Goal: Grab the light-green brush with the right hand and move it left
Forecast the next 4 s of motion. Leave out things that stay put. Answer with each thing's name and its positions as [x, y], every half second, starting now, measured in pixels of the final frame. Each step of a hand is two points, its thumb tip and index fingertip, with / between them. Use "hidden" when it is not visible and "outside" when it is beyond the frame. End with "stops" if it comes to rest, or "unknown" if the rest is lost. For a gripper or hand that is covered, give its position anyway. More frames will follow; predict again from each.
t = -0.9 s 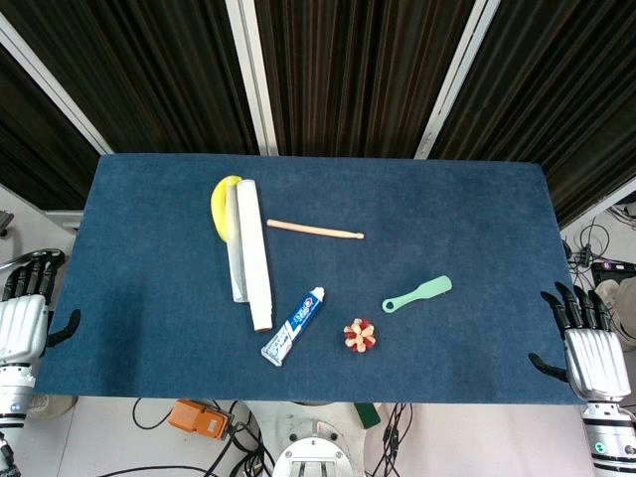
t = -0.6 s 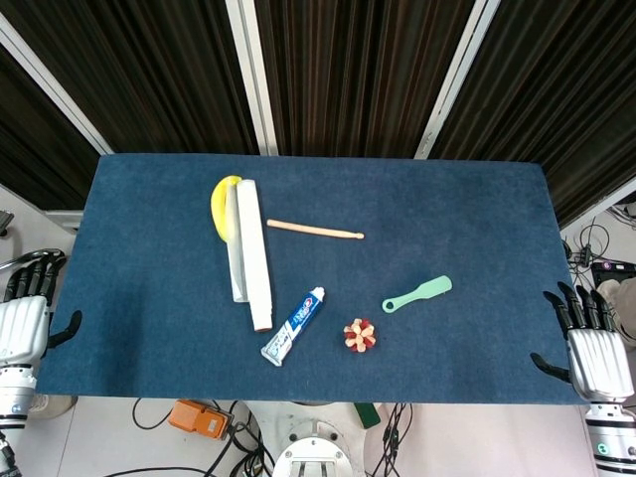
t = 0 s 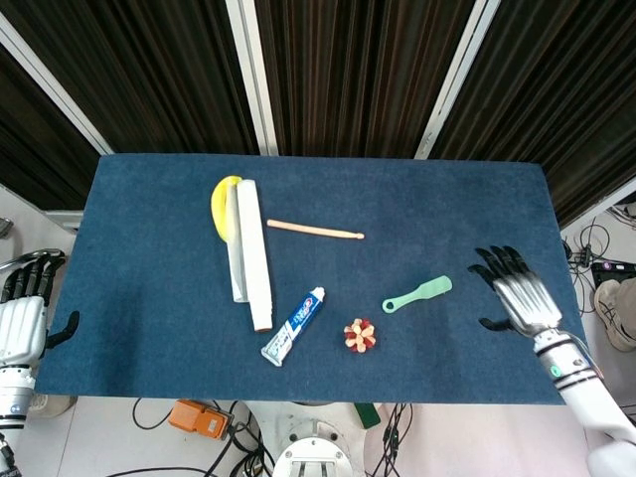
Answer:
light-green brush: [418, 293] [418, 293] [418, 293] [418, 293] [419, 295] [419, 295] [419, 292] [417, 286] [402, 266]
right robot hand: [480, 320]/[469, 268] [430, 310]/[407, 271] [427, 312]/[408, 277] [421, 309]/[406, 282] [417, 306]/[405, 284] [416, 304]/[404, 284] [414, 300]/[404, 282] [411, 294]/[401, 276] [396, 274]/[388, 255]

